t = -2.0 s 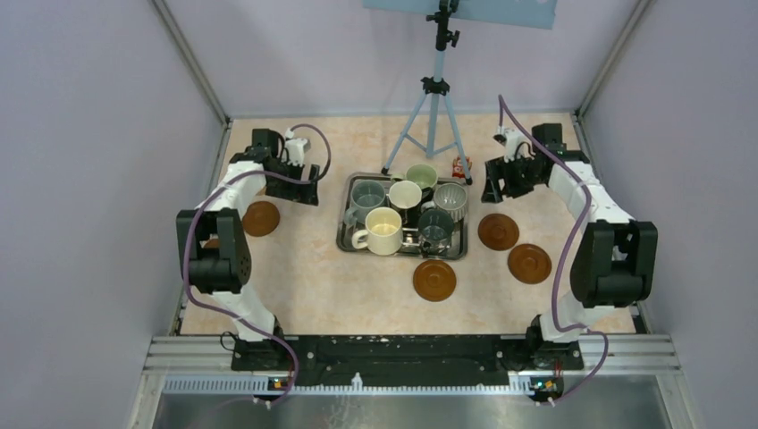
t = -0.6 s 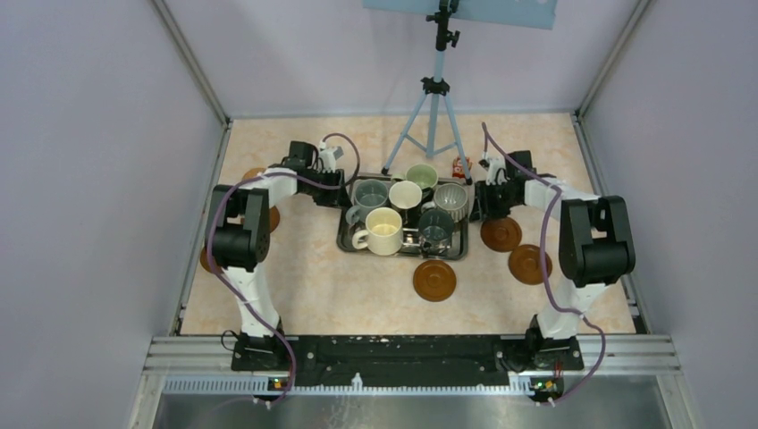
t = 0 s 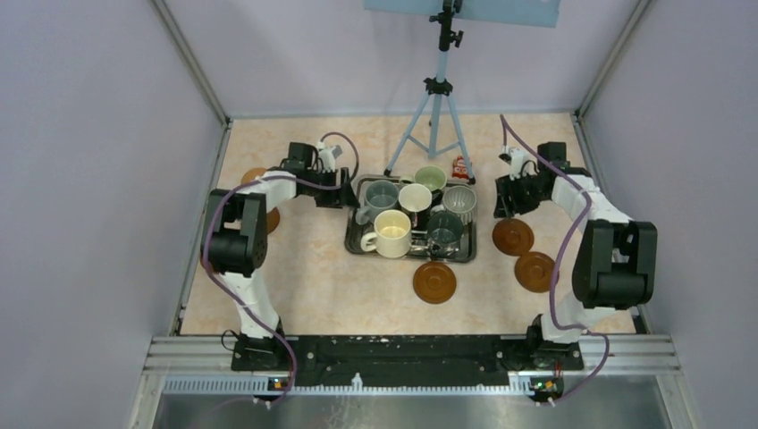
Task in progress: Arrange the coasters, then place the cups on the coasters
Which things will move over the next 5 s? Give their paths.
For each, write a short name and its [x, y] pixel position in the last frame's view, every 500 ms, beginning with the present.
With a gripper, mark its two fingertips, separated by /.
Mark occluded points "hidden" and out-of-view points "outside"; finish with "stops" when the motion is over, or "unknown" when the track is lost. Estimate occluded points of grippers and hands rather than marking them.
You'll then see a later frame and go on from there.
dark brown coaster: [435, 281] [435, 281] [432, 283] [417, 291] [361, 287] stops
dark brown coaster: [513, 236] [513, 236] [513, 236] [513, 236] [512, 236] [497, 253] [486, 282] [477, 296] [477, 296] [471, 296] [421, 295]
robot's left gripper: [343, 205]/[358, 204] [376, 207]/[381, 230] [429, 280]/[426, 293] [411, 292]/[408, 301] [341, 269]/[342, 278] [297, 221]/[306, 232] [345, 246]/[345, 271] [407, 287]/[402, 303] [485, 294]/[479, 311] [466, 291]/[462, 305] [410, 282]/[407, 296]
robot's right gripper: [495, 215]/[507, 210] [515, 221]/[529, 217] [520, 223]/[535, 220] [520, 230]/[534, 225] [520, 242]/[533, 235] [510, 259]/[518, 250] [492, 276]/[496, 266] [486, 256]/[493, 242] [548, 266]/[560, 257] [547, 282]/[556, 270] [517, 275]/[521, 261]

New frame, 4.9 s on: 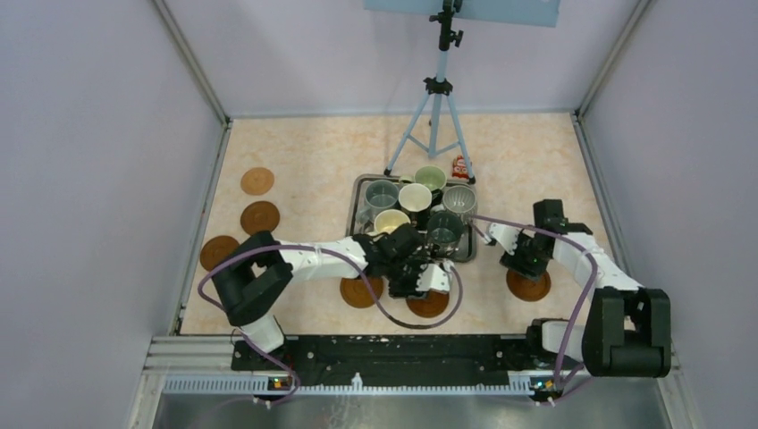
dark brown coaster: [361, 287] [324, 286] [298, 287] [291, 288] stops
dark brown coaster: [428, 296] [372, 286] [341, 275] [331, 268] [329, 267] [305, 240] [293, 228] [294, 226] [294, 226] [294, 226] [301, 205]
dark brown coaster: [528, 281] [517, 280] [495, 281] [459, 305] [409, 309] [335, 268] [324, 250] stops
robot's left gripper: [417, 285]/[414, 298] [359, 276]/[357, 290] [327, 267]/[328, 281] [304, 250]/[311, 262] [274, 218]/[289, 227] [261, 203]/[280, 208] [254, 185]/[274, 188] [257, 183]/[274, 184] [266, 207]/[282, 213] [288, 211]/[301, 221] [294, 184]/[306, 191]
robot's right gripper: [522, 276]/[527, 262] [499, 277]/[501, 262] [479, 281]/[477, 267] [444, 304]/[441, 294] [391, 297]/[389, 288] [328, 250]/[329, 238] [318, 233]/[322, 215] [311, 197]/[321, 173] [375, 168]/[390, 146] [413, 175]/[431, 158] [427, 172]/[445, 156]

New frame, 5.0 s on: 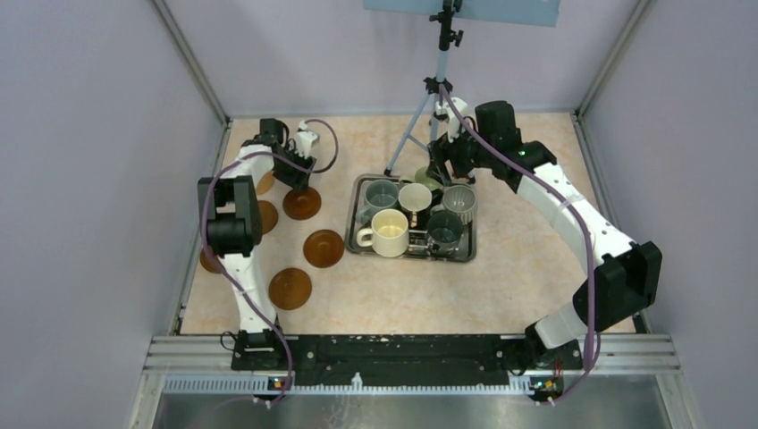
dark brown coaster: [302, 203] [308, 185] [308, 185] [308, 185] [308, 185] [308, 185] [311, 185] [329, 189] stops
light tan coaster: [257, 181] [257, 181] [257, 181] [257, 181] [257, 181] [258, 181] [266, 181] [294, 187] [273, 181] [271, 185] [272, 187]
robot's left gripper: [294, 182]/[306, 189] [295, 164]/[312, 171] [267, 156]/[288, 161] [264, 175]/[282, 179] [243, 201]/[262, 204] [231, 186]/[251, 187] [250, 182]/[265, 184] [280, 189]/[290, 192] [257, 184]/[268, 185] [255, 189]/[267, 191] [252, 184]/[271, 186]
robot's right gripper: [427, 172]/[445, 157] [430, 171]/[448, 155] [428, 173]/[446, 158] [430, 179]/[446, 163] [432, 186]/[448, 170] [432, 189]/[449, 173] stops

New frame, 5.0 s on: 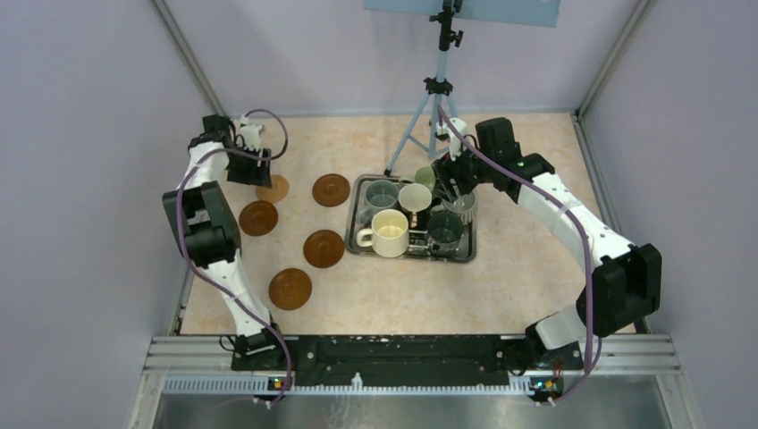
dark brown coaster: [323, 249] [323, 249] [321, 247] [317, 241] [316, 235] [316, 233] [316, 233] [316, 233] [316, 233] [318, 234] [347, 227]
metal tray: [411, 218] [411, 218] [411, 218] [411, 218] [411, 218] [411, 218] [411, 218] [421, 220] [437, 223] [453, 226] [476, 227]
large cream mug: [387, 233] [387, 233] [387, 233] [387, 233] [387, 233] [387, 233] [387, 233] [399, 236] [417, 240] [436, 244] [459, 247]
grey-blue mug: [380, 199] [380, 199] [380, 199] [380, 199] [380, 199] [380, 199] [380, 199] [390, 202] [404, 207] [419, 211] [443, 212]
black cup with white inside: [415, 200] [415, 200] [415, 200] [415, 200] [415, 200] [415, 200] [414, 200] [424, 202] [439, 206] [456, 209] [481, 212]
light green cup: [430, 181] [430, 181] [430, 181] [430, 181] [430, 181] [430, 181] [428, 181] [435, 182] [446, 184] [458, 185] [482, 188]
ribbed grey cup: [458, 204] [458, 204] [458, 204] [458, 204] [458, 204] [458, 204] [457, 202] [465, 201] [477, 199] [491, 198] [516, 201]
dark green mug: [444, 231] [444, 231] [444, 231] [444, 231] [444, 231] [444, 231] [444, 231] [456, 232] [474, 233] [492, 235] [516, 238]
robot's left gripper: [252, 184]/[271, 186] [296, 232]/[312, 242] [301, 236]/[316, 245] [301, 226]/[314, 231] [301, 217]/[315, 223] [301, 217]/[315, 223] [299, 217]/[314, 223] [299, 217]/[314, 223] [300, 213]/[315, 220] [306, 223]/[319, 229] [343, 217]/[353, 225]
robot's right gripper: [433, 191]/[449, 176] [434, 191]/[449, 176] [435, 192]/[451, 177] [459, 199]/[475, 189] [489, 222]/[503, 219] [475, 231]/[487, 230] [473, 221]/[483, 221] [472, 224]/[480, 224] [488, 223]/[493, 223] [514, 223]/[519, 224] [543, 230]/[548, 230]

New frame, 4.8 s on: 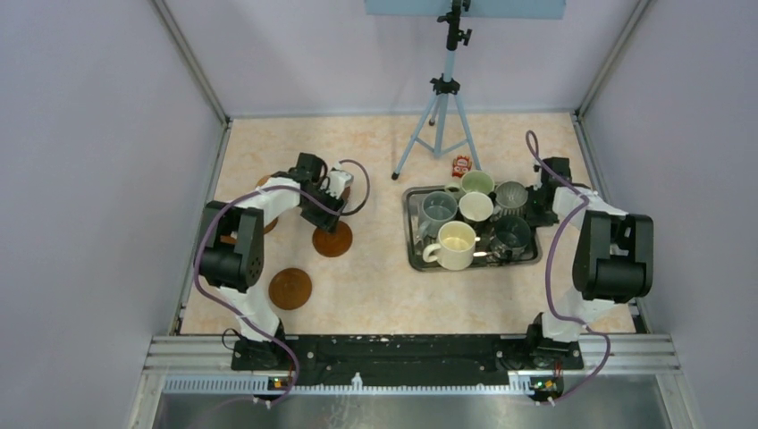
dark brown coaster: [330, 190] [330, 190] [330, 190] [330, 190] [326, 191] [319, 194] [316, 201] stops
dark brown coaster: [332, 238] [366, 215] [368, 210] stops
dark brown coaster: [258, 218] [258, 218] [258, 218] [258, 218] [258, 218] [258, 218] [258, 218] [258, 218] [254, 223] [251, 229] [250, 231]
ribbed grey cup: [510, 199] [523, 203] stops
robot's left gripper: [323, 225]/[334, 232] [357, 201]/[367, 208] [352, 192]/[367, 202] [325, 187]/[339, 194] [314, 190]/[327, 197] [305, 200]/[317, 207] [286, 194]/[305, 200] [242, 206]/[258, 209] [240, 216]/[254, 220] [231, 229]/[246, 233] [238, 223]/[257, 236]
robot's right gripper: [532, 226]/[537, 226] [545, 231]/[554, 232] [540, 235]/[563, 237] [537, 240]/[562, 240] [546, 248]/[569, 246] [547, 228]/[570, 225] [546, 212]/[570, 211] stops

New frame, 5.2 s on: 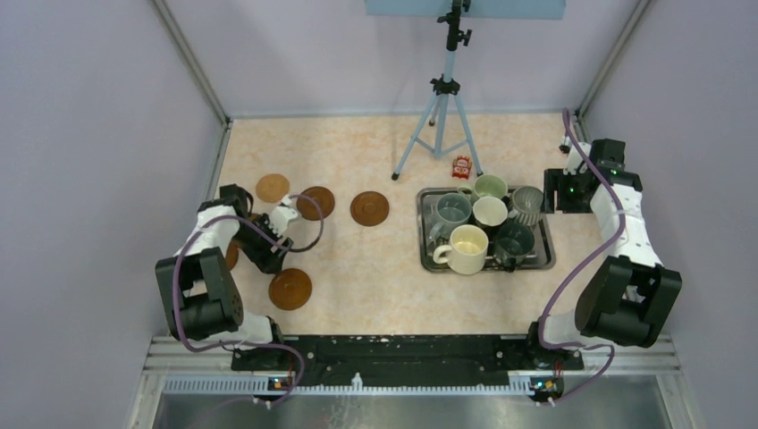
dark brown coaster: [290, 288] [290, 288] [297, 262] [302, 251] stops
dark brown coaster: [218, 256] [218, 256] [218, 256] [218, 256] [218, 256] [218, 256] [218, 258] [223, 270] [239, 289] [266, 295] [304, 306]
robot's left gripper: [266, 255]/[279, 271] [279, 273]/[289, 290] [285, 246]/[296, 256] [288, 238]/[301, 246] [256, 223]/[275, 230] [206, 246]/[224, 250] [210, 262]/[222, 266] [218, 279]/[225, 286] [249, 292]/[252, 303] [274, 297]/[275, 309] [306, 312]/[307, 321]

